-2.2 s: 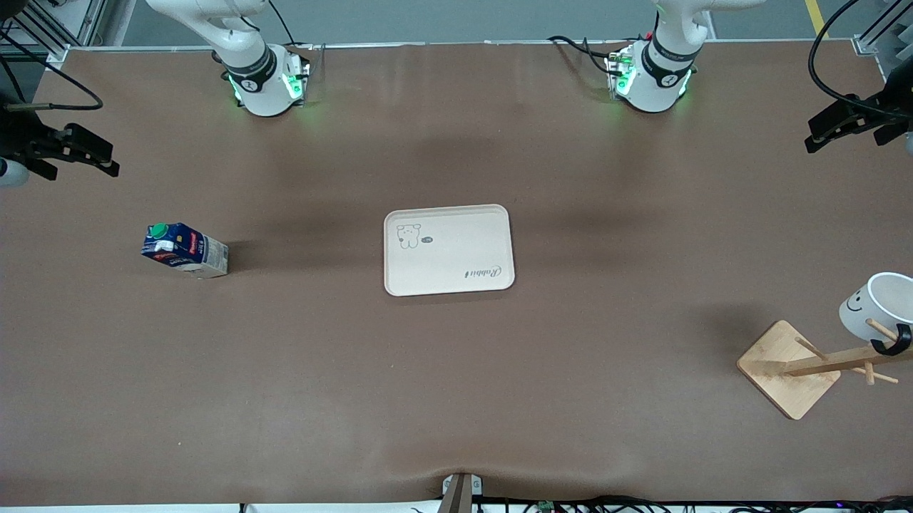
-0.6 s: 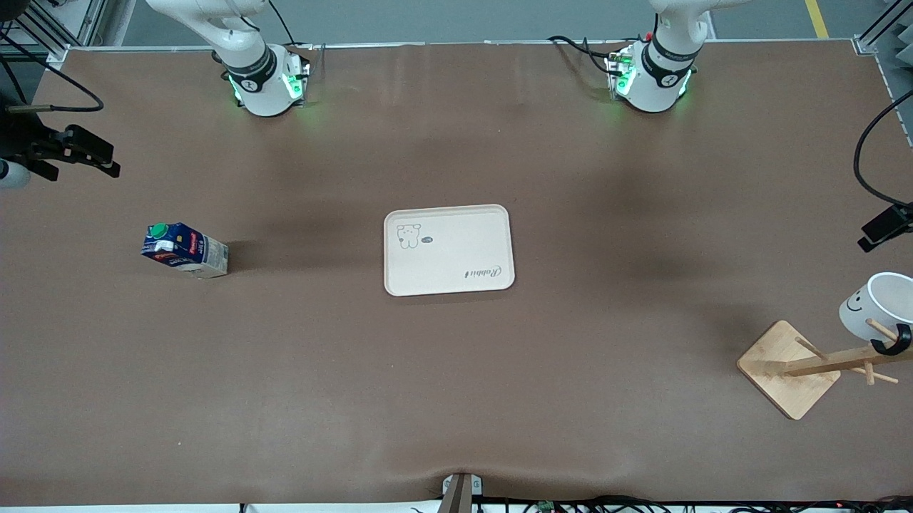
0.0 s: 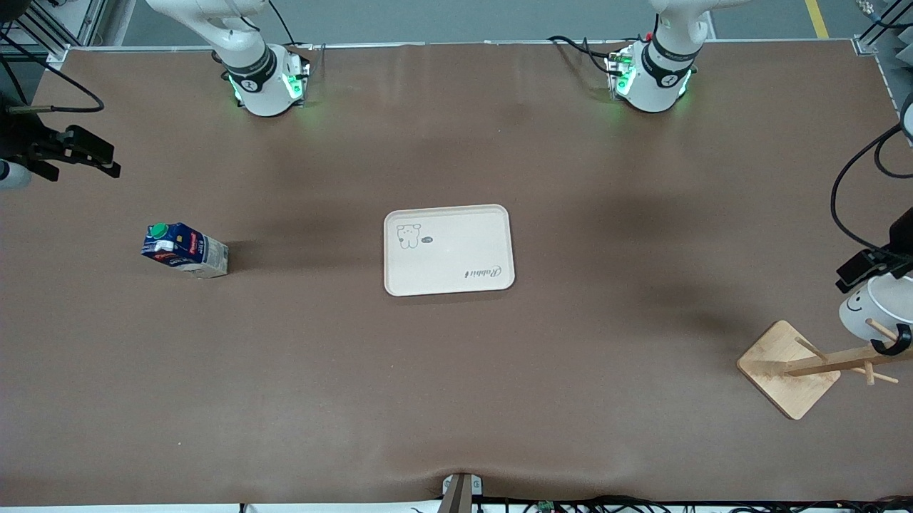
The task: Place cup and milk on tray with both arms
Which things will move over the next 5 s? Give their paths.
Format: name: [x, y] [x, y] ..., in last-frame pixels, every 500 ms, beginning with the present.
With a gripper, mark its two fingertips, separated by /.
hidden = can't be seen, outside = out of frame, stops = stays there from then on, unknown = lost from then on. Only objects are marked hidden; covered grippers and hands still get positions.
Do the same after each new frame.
white cup with black handle: [880, 309] [879, 310] [869, 313] [826, 307] [728, 291] [603, 268] hidden hidden [488, 239] stops
robot's left gripper: [844, 288]/[893, 275] [842, 315]/[877, 308] [851, 314]/[854, 314] [807, 301]/[810, 301] [712, 284]/[715, 284] [572, 256]/[574, 255] [490, 228]/[492, 228] [465, 224]/[467, 223] [463, 235]/[478, 226] [491, 269]/[529, 251] [630, 270]/[680, 253]
robot's right gripper: [59, 175]/[116, 172] [60, 176]/[116, 173] [60, 179]/[117, 176] [61, 186]/[116, 184] [62, 190]/[117, 189] [76, 217]/[127, 218] [100, 250]/[147, 248] [114, 268]/[159, 265] [115, 266]/[160, 263] [133, 256]/[175, 253] [140, 249]/[181, 246]

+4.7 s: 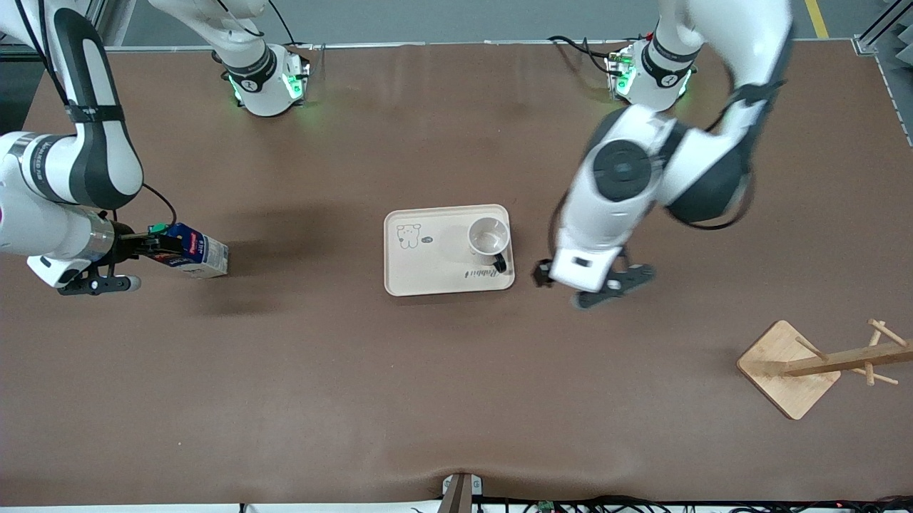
blue and white milk carton: [185, 249] [185, 249] [188, 245] [207, 244] [309, 239] [400, 234] [409, 238] stops
robot's left gripper: [551, 280]/[594, 262] [672, 252]/[725, 234] [757, 206]/[821, 194] [804, 174]/[871, 164] [814, 166]/[880, 156] [808, 172]/[874, 162] [810, 178]/[875, 169] [810, 181]/[875, 172] stops
robot's right gripper: [137, 254]/[178, 250] [146, 245]/[184, 243] [154, 237]/[183, 235] [172, 238]/[200, 234] [292, 221]/[321, 219] [382, 217]/[410, 219] [402, 217]/[429, 221] [400, 226]/[428, 230] [395, 220]/[437, 225] [342, 209]/[392, 215] [194, 220]/[247, 225]

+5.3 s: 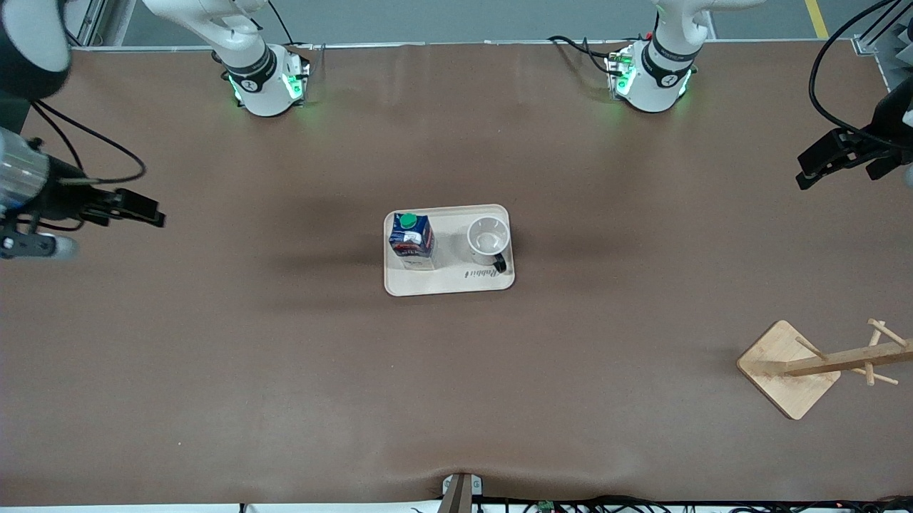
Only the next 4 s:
robot's left gripper: [803, 184]/[867, 175] [791, 174]/[853, 166] [782, 172]/[844, 165] [778, 172]/[840, 165] [776, 171]/[838, 164] [779, 168]/[841, 161] [779, 169]/[842, 162] [785, 169]/[848, 162] [779, 179]/[841, 172]
robot's right gripper: [112, 220]/[163, 221] [61, 158]/[120, 155] [57, 197]/[117, 190] [51, 204]/[110, 195] [54, 195]/[113, 186] stops

